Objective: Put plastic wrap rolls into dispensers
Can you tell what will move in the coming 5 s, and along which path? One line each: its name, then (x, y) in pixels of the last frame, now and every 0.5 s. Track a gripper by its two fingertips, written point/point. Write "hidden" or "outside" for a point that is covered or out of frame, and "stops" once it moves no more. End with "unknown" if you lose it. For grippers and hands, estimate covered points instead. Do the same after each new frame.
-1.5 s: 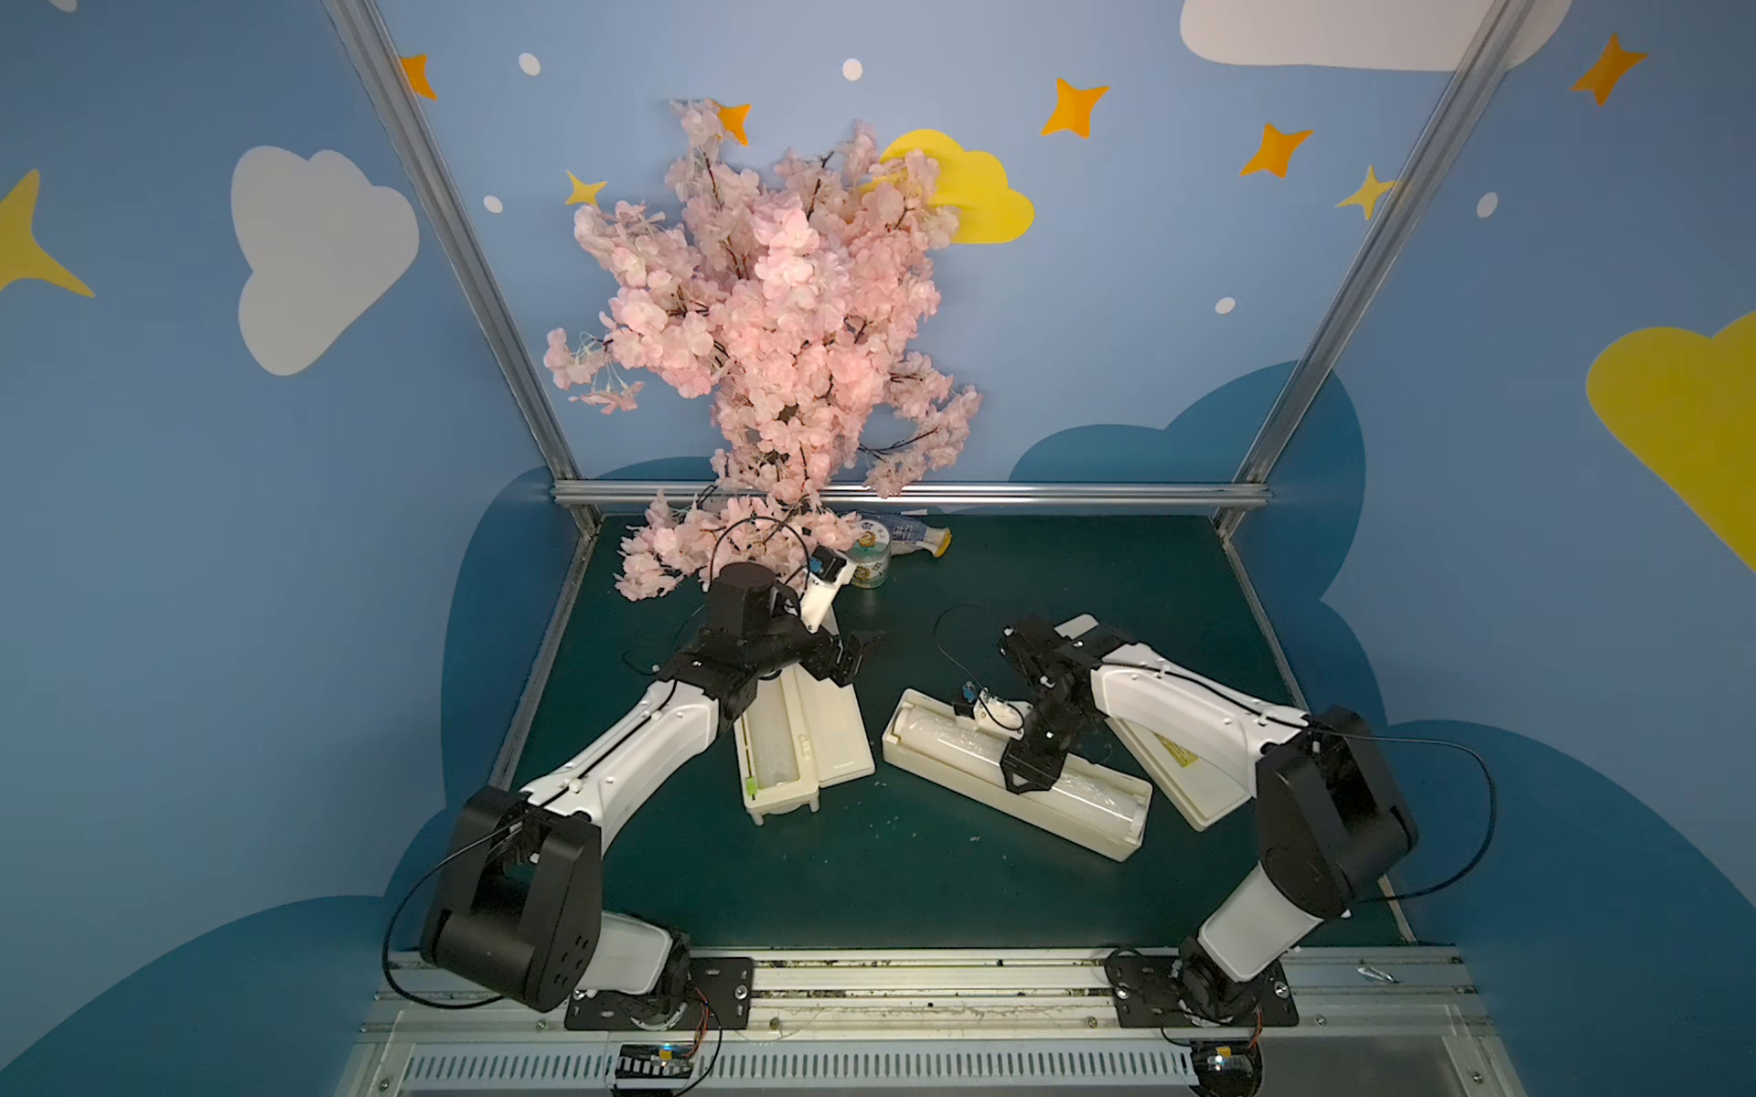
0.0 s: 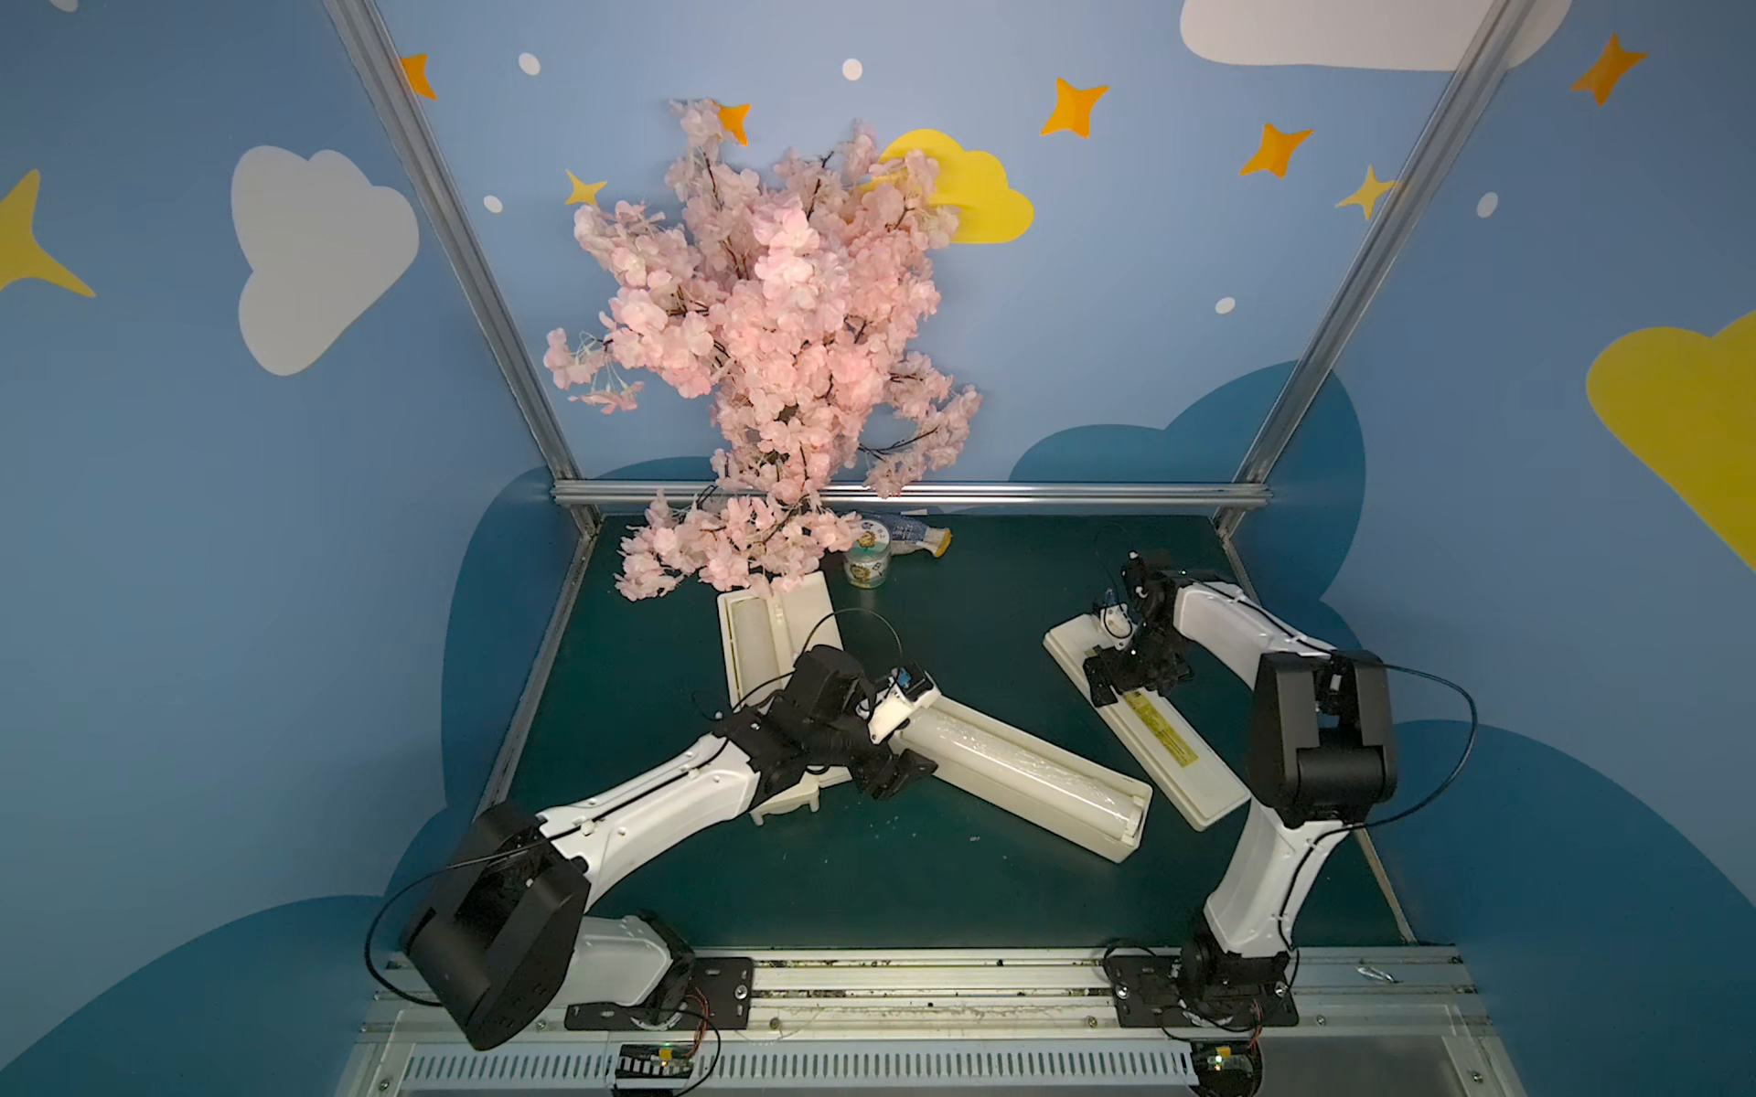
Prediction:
cream dispenser lid with yellow label: (1147, 721) (1145, 721) (1144, 719) (1144, 719) (1142, 719) (1113, 683) (1071, 699) (1049, 722) (1048, 728) stops
robot's left gripper: (907, 721)/(932, 763) (925, 765)/(933, 777) (942, 744)/(949, 755) (945, 699)/(953, 709) (928, 661)/(938, 674) (895, 647)/(906, 659) (891, 647)/(902, 659) (887, 656)/(898, 668) stops
robot's right gripper: (1100, 702)/(1153, 687) (1098, 701)/(1150, 687) (1101, 695)/(1152, 680) (1104, 700)/(1155, 682) (1104, 698)/(1149, 679) (1076, 658)/(1118, 631) (1026, 687)/(1069, 657) (1001, 716)/(1039, 682) (1008, 727)/(1044, 692) (1002, 729)/(1038, 693) (990, 735)/(1026, 700)

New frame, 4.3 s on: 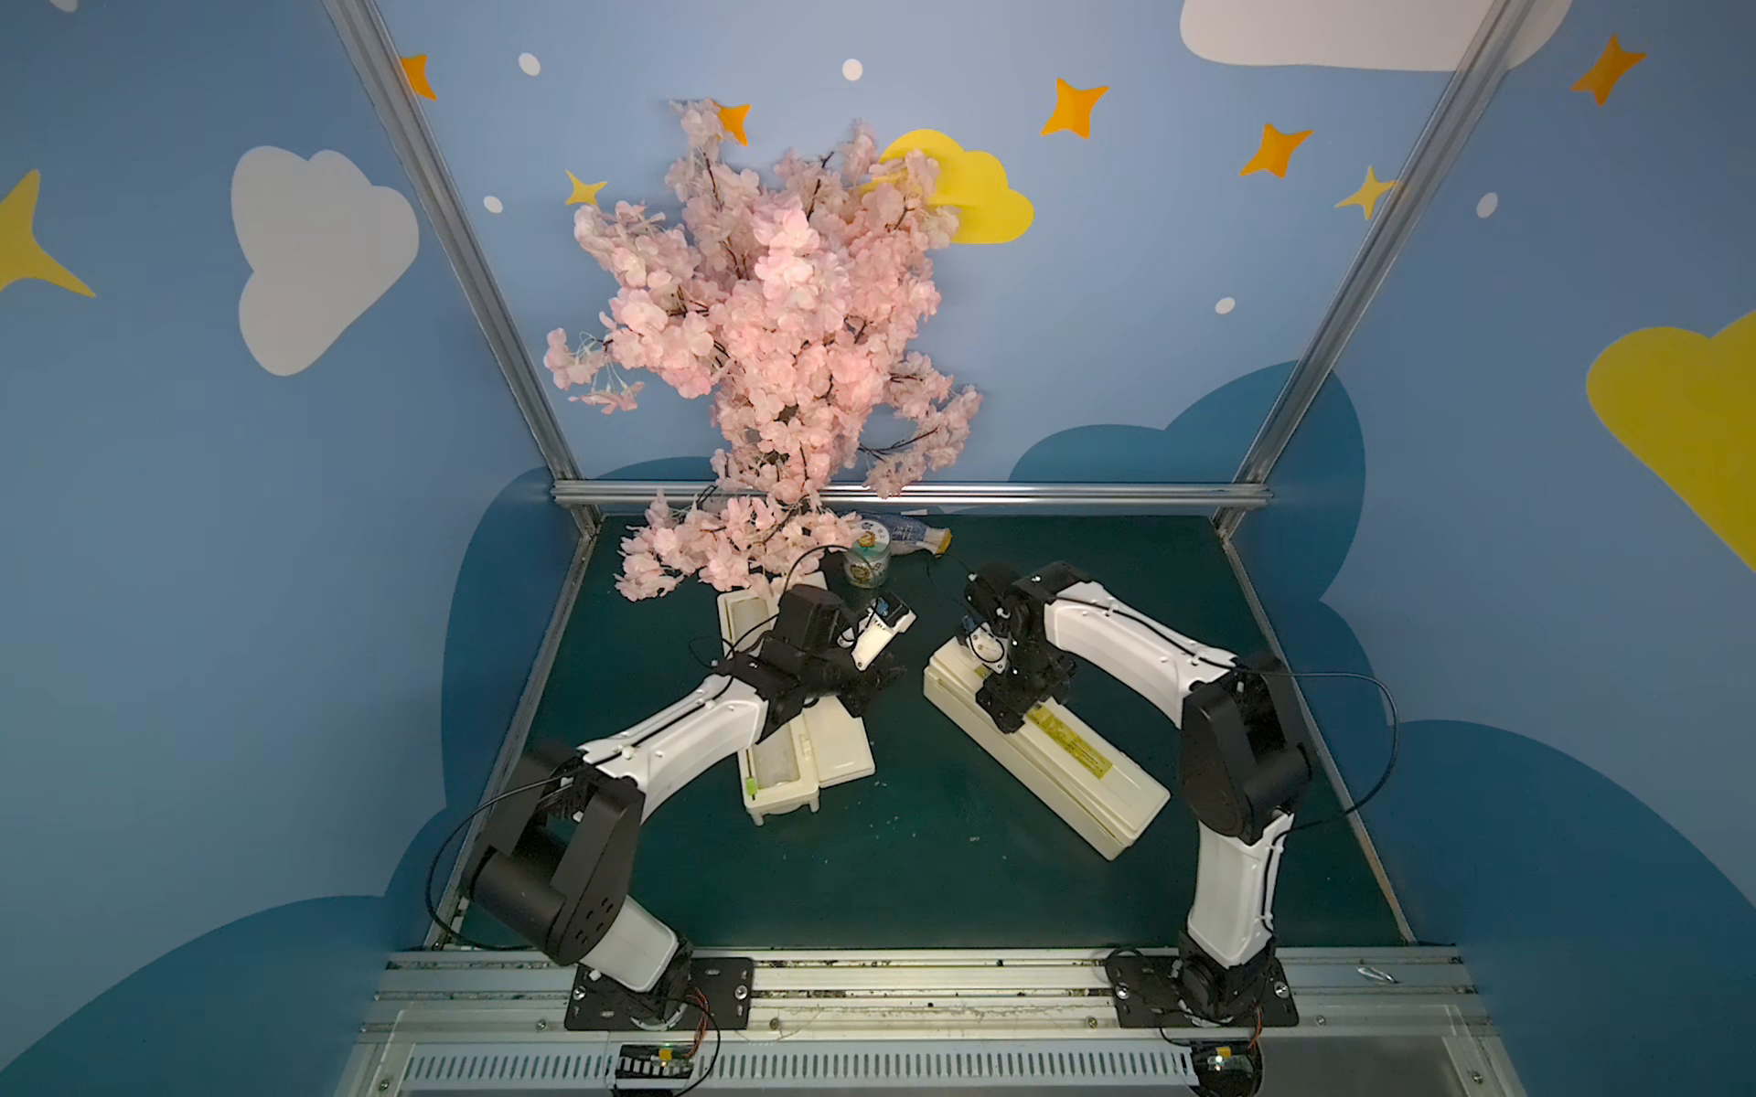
robot's left gripper: (889, 657)/(900, 669) (891, 659)/(902, 672) (888, 657)/(904, 674) (886, 659)/(904, 678) (880, 656)/(909, 679) (901, 710)/(913, 715) (917, 735)/(924, 736) (946, 703)/(955, 704) (953, 669)/(963, 670) (922, 667)/(953, 677) (939, 657)/(972, 671)
robot's right gripper: (1005, 728)/(1041, 692) (993, 734)/(1029, 698) (985, 737)/(1021, 703) (976, 742)/(1015, 706) (974, 745)/(1015, 709) (975, 741)/(1019, 706) (974, 747)/(1018, 713) (992, 740)/(1043, 714) (994, 729)/(1049, 710) stops

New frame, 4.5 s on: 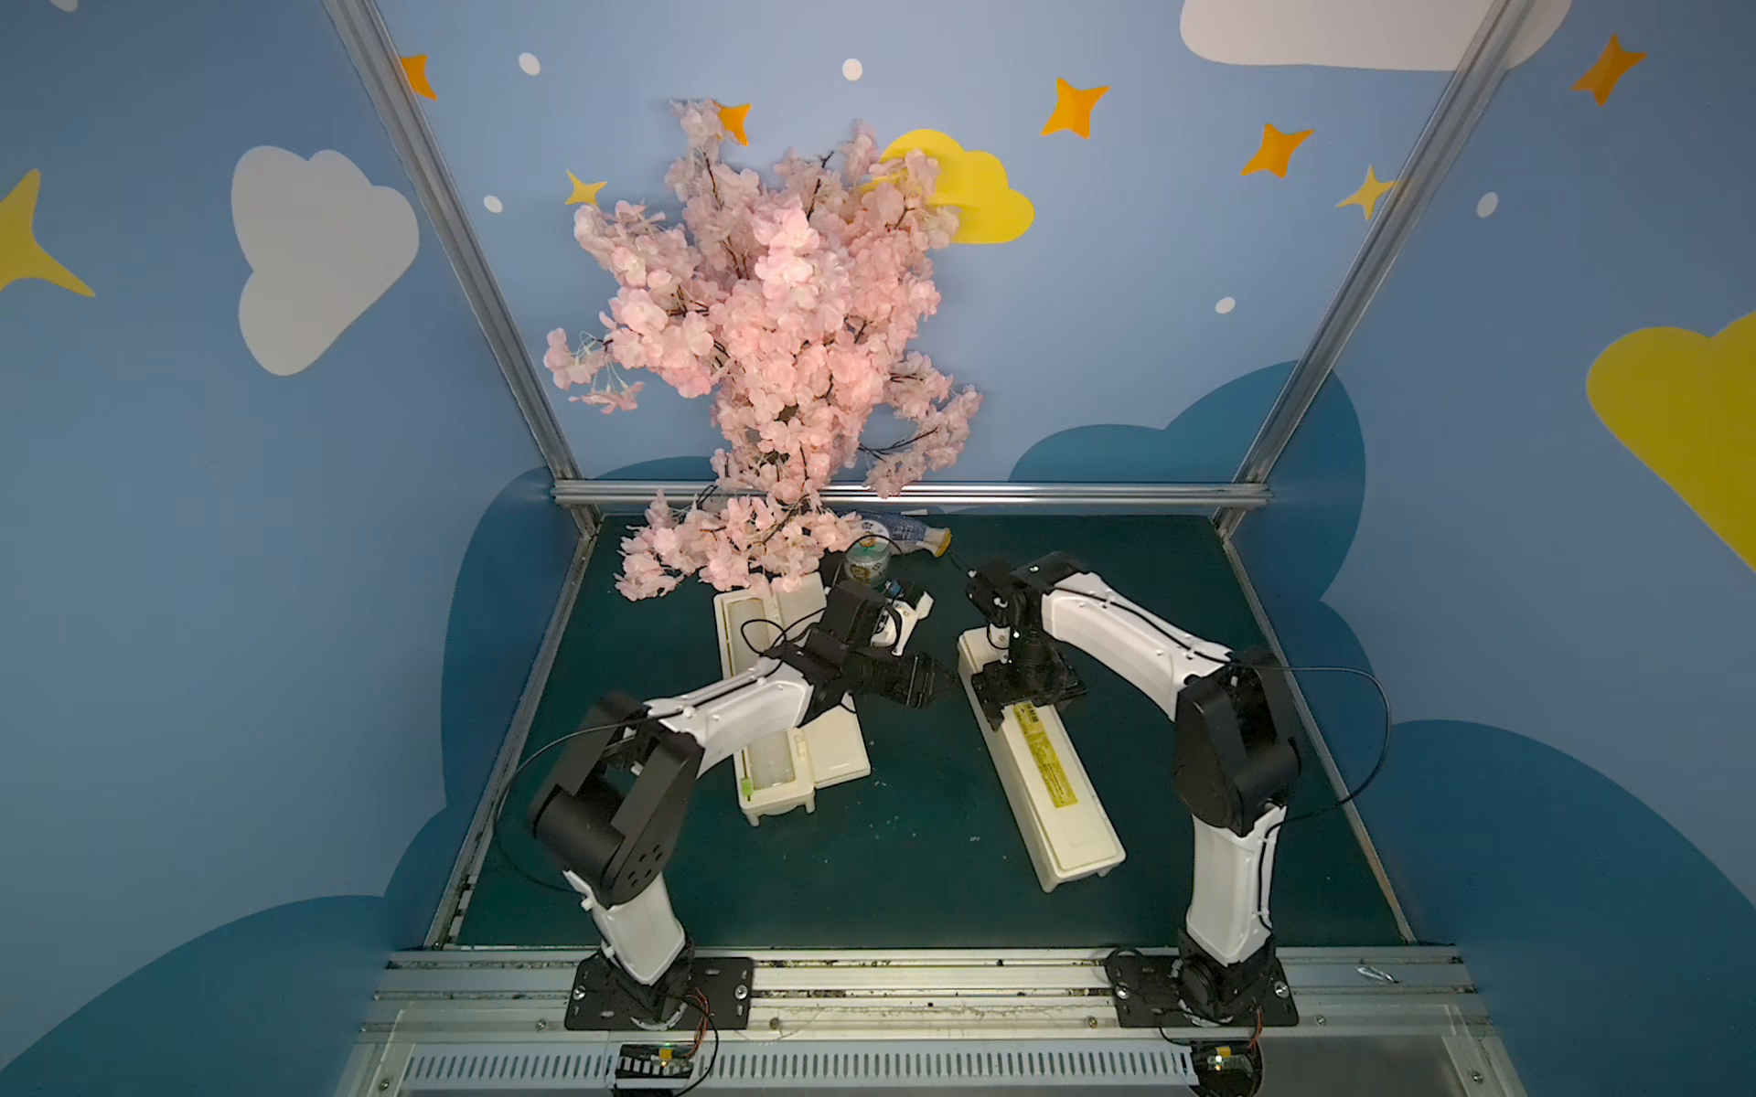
cream dispenser base: (1037, 757) (1036, 757) (1034, 757) (1030, 755) (1024, 752) (1017, 751) (1006, 751) stops
cream dispenser lid with yellow label: (1040, 746) (1038, 746) (1037, 746) (1033, 744) (1029, 743) (1020, 743) (1007, 741) (998, 736) stops
robot's left gripper: (922, 667)/(953, 677) (939, 657)/(972, 671) (956, 657)/(989, 670) (962, 650)/(991, 660) (962, 651)/(991, 661) (964, 633)/(993, 645) (942, 642)/(981, 656) (934, 750)/(969, 769) (956, 804)/(977, 818) (961, 808)/(977, 813) (960, 785)/(990, 799)
robot's right gripper: (995, 726)/(1051, 710) (992, 725)/(1049, 711) (992, 726)/(1049, 711) (989, 717)/(1046, 708) (1002, 709)/(1061, 707) (1020, 780)/(1058, 791) (1015, 781)/(1040, 793) (1010, 771)/(1032, 784) (1005, 764)/(1028, 778) (1004, 800)/(1026, 813) (1008, 779)/(1046, 796)

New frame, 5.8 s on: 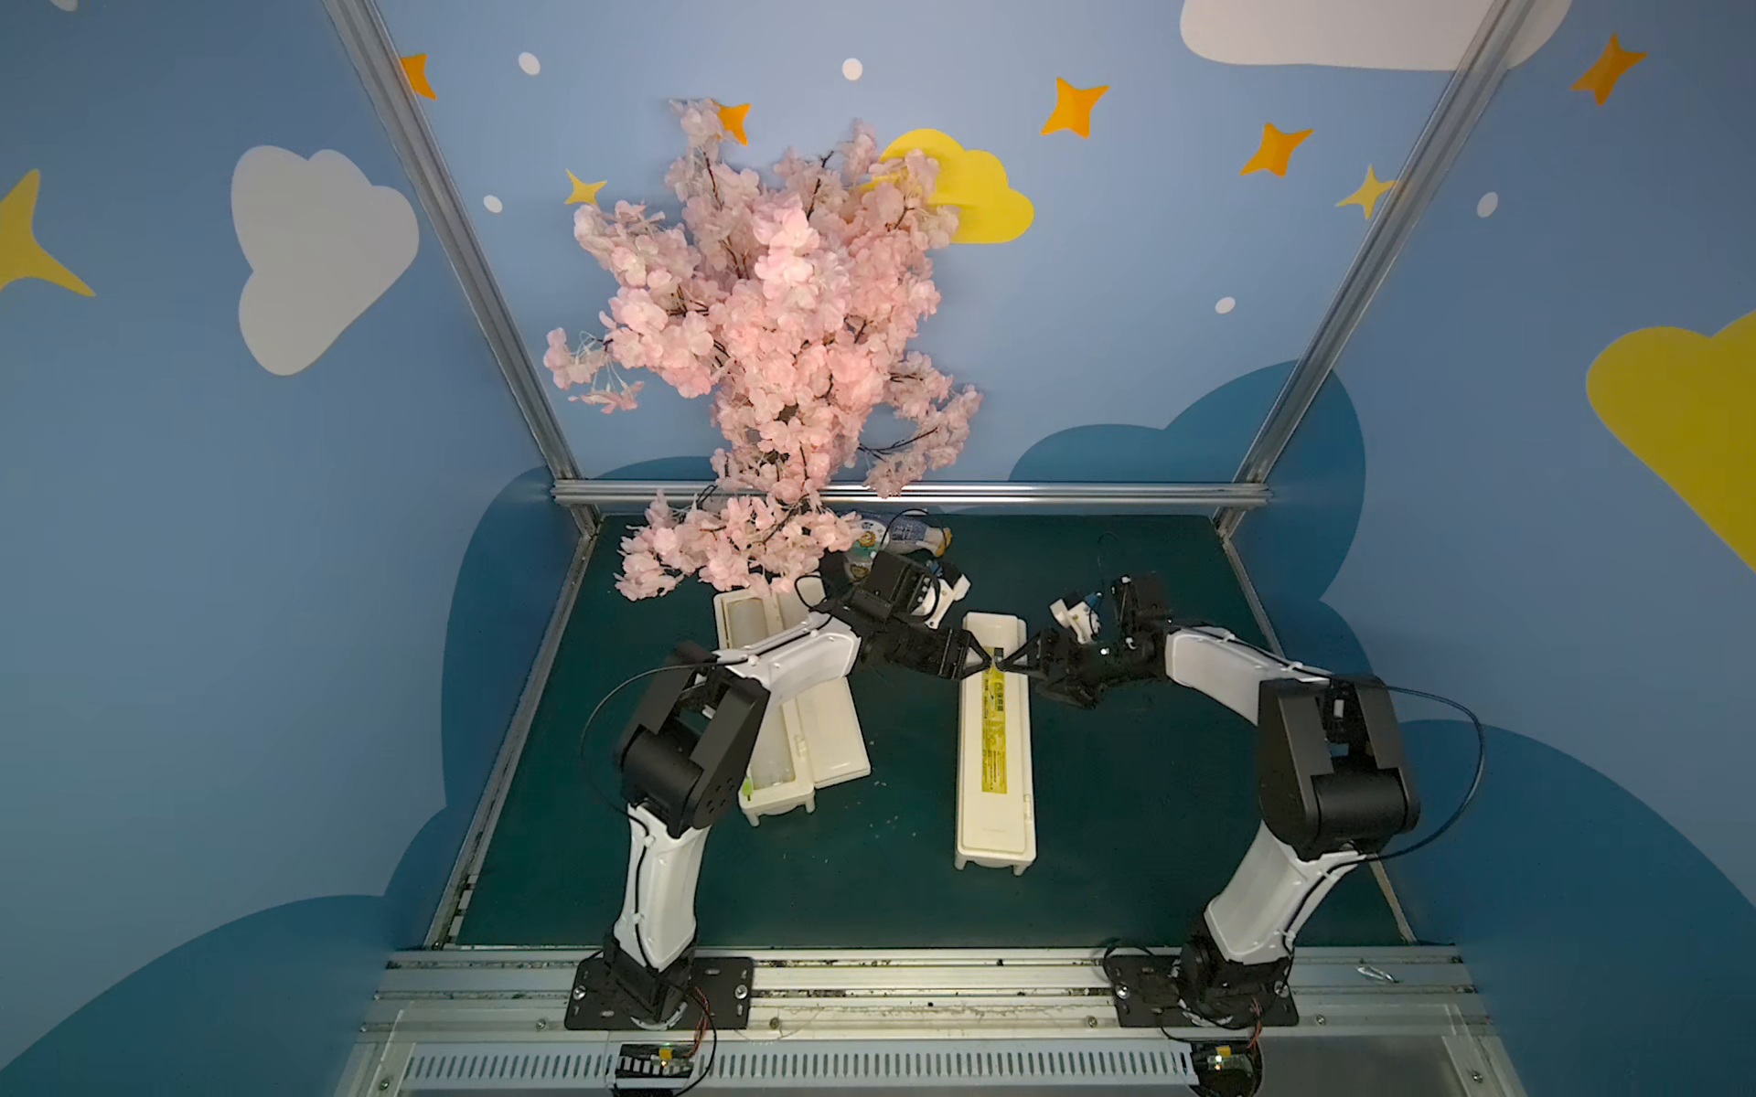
cream dispenser lid with yellow label: (996, 732) (996, 732) (996, 732) (994, 732) (993, 732) (993, 732) (993, 732) (993, 732) (995, 734) (1012, 729) (1031, 721)
robot's left gripper: (954, 652)/(986, 660) (961, 644)/(984, 646) (958, 649)/(975, 648) (954, 650)/(983, 651) (919, 638)/(954, 646) (865, 652)/(901, 658) (854, 656)/(888, 663) (855, 656)/(888, 663) (889, 675)/(897, 677) (965, 679)/(965, 679) (990, 676)/(990, 676)
robot's right gripper: (1007, 666)/(1036, 688) (1002, 647)/(1015, 663) (1001, 642)/(1012, 655) (987, 644)/(1013, 659) (990, 662)/(1042, 667) (958, 716)/(1017, 716) (961, 717)/(1016, 718) (963, 725)/(1013, 726) (963, 724)/(1012, 726) (984, 720)/(1029, 724) (994, 711)/(1034, 720)

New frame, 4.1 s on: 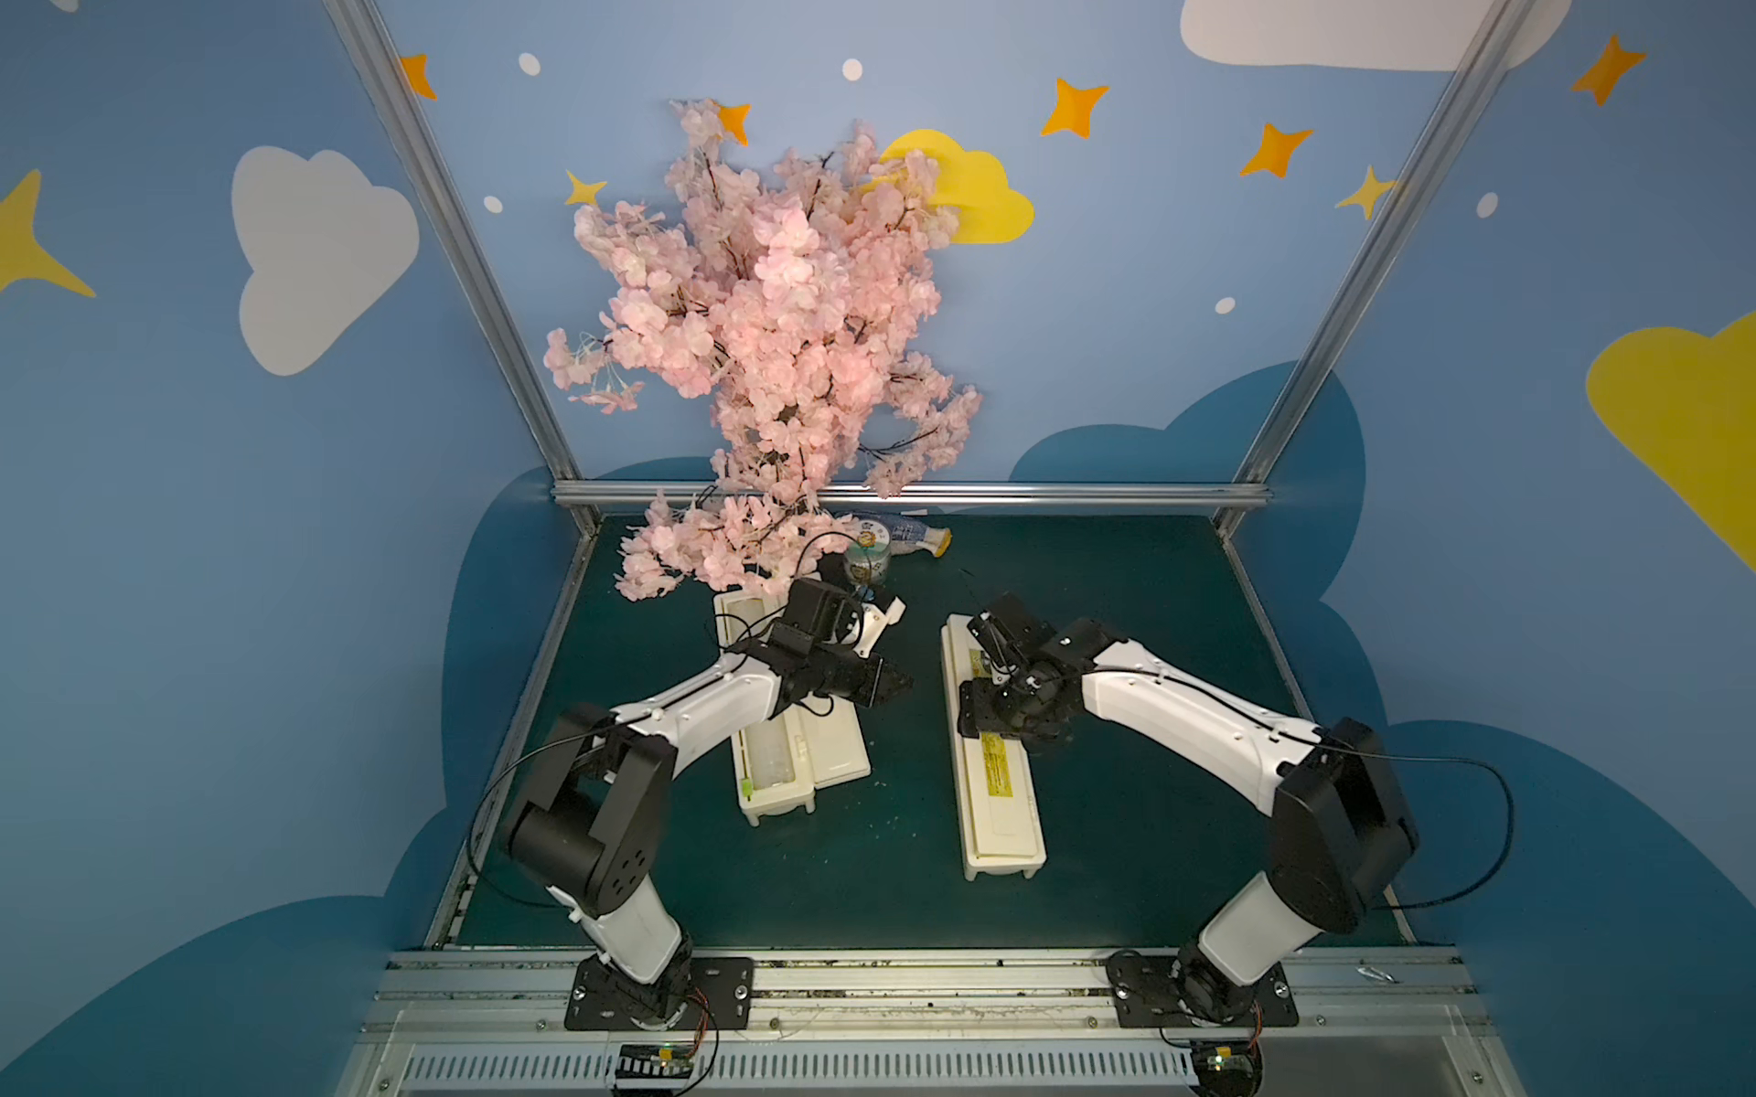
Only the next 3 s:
cream dispenser lid with yellow label: (996, 735) (1016, 727) (1035, 719) (1054, 715) (1067, 722) (1081, 730) (1081, 730)
robot's left gripper: (909, 681)/(912, 682) (966, 681)/(966, 681) (995, 675)/(995, 675) (1038, 648)/(1038, 649) (1010, 641)/(1029, 650) (732, 629)/(798, 637) (667, 662)/(730, 658)
robot's right gripper: (965, 725)/(1014, 727) (987, 715)/(1031, 722) (999, 709)/(1038, 719) (1035, 662)/(1075, 676) (1109, 648)/(1162, 664) (1152, 676)/(1212, 693) (1121, 673)/(1176, 675)

